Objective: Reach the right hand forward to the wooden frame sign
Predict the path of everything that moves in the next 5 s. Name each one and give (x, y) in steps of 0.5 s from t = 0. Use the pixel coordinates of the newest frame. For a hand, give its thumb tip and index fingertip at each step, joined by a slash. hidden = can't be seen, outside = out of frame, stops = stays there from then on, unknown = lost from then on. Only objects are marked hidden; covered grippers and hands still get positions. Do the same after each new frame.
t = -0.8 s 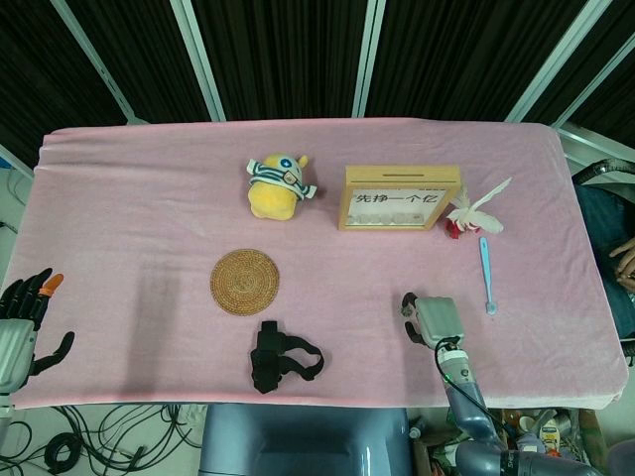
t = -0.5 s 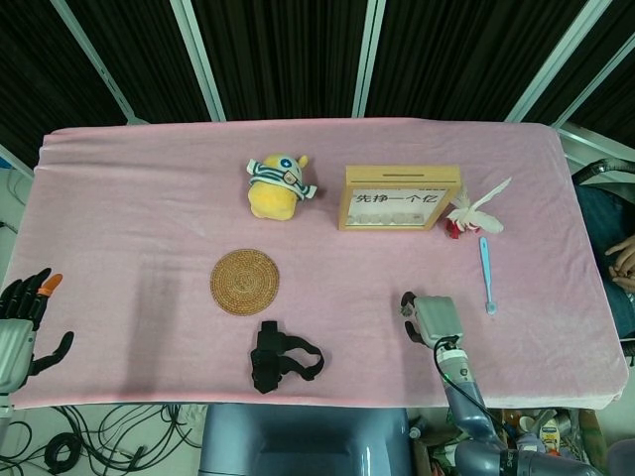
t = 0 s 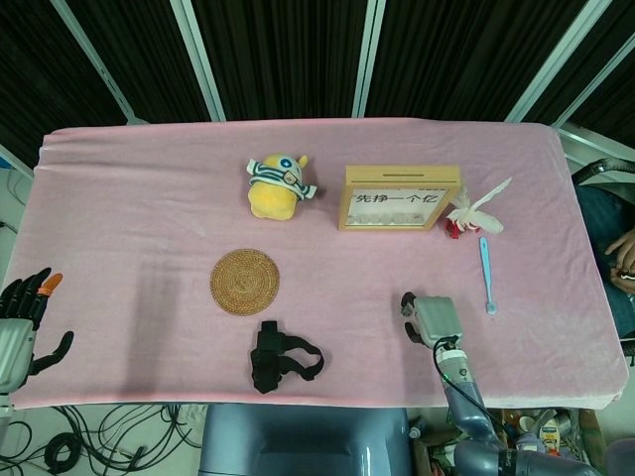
small silver coin: (406, 311) (406, 311) (406, 311) (406, 311) (406, 312) (407, 313) (408, 313) (409, 311) (405, 300) (409, 242) (411, 188)
right robot hand: (408, 323)/(404, 306) (408, 323)/(405, 306) (409, 324)/(406, 307) (409, 323)/(406, 309) (407, 320)/(405, 310) (405, 316)/(405, 311) (406, 316)/(406, 311) (407, 313)/(407, 309) (403, 302)/(404, 298) (408, 244)/(409, 239) (411, 190)/(411, 185)

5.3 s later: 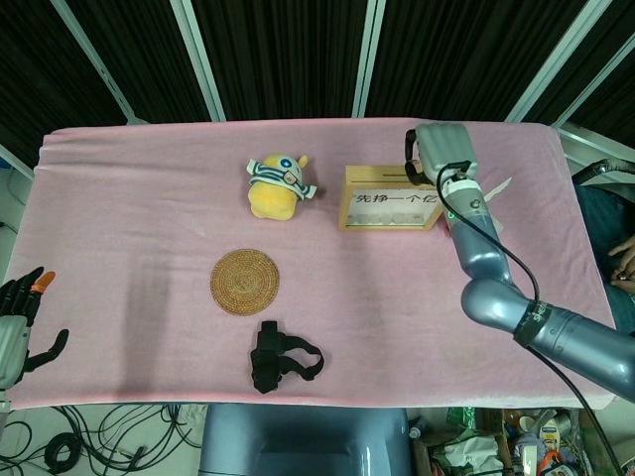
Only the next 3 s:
small silver coin: (410, 162) (403, 167) (403, 172) (402, 173) (403, 175) hidden hidden
right robot hand: (409, 164)/(409, 159) (402, 169)/(403, 164) (402, 174)/(402, 169) (401, 175)/(402, 170) (403, 175)/(402, 170) (406, 174)/(404, 165) (409, 174)/(404, 152)
human hand on the left: (609, 254)/(618, 271) (599, 255)/(606, 280) (601, 253)/(608, 278) (607, 254)/(620, 269) (602, 253)/(613, 270) (604, 257)/(613, 272) (602, 262)/(608, 275)

